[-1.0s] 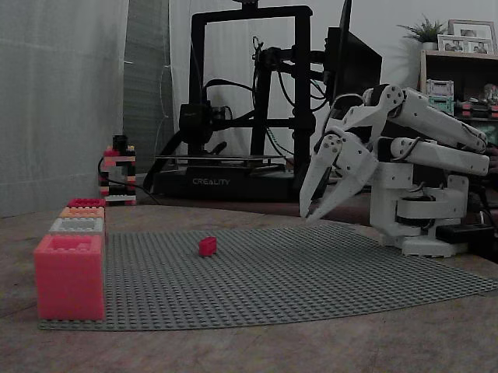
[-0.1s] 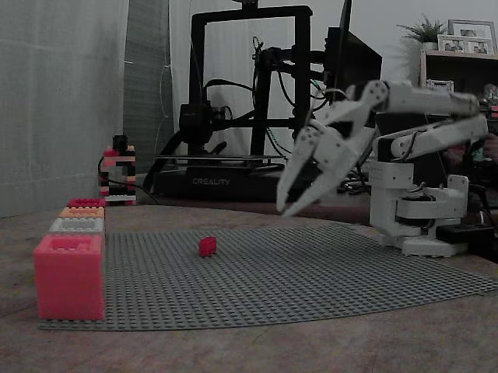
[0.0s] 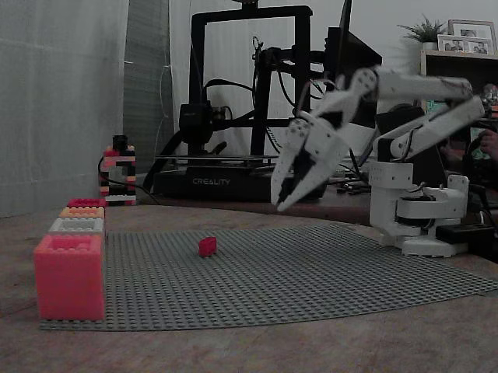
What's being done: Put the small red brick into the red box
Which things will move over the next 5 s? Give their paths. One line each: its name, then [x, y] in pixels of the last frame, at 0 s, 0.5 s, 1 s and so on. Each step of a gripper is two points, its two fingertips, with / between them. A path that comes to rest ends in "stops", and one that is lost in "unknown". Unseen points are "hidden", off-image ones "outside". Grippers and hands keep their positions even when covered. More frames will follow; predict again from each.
small red brick: [207, 246] [207, 246] [207, 246] [207, 246] [208, 246] [174, 228] [133, 205] [91, 182] hidden hidden hidden
gripper: [275, 206]/[275, 206] [236, 204]/[223, 200] [223, 232]/[207, 229] [216, 242]/[199, 240] [215, 251]/[209, 250] [154, 196]/[149, 194] [101, 172]/[98, 169] [91, 186]/[88, 182] [91, 187]/[84, 178] [113, 165]/[113, 165] [239, 186]/[239, 186]

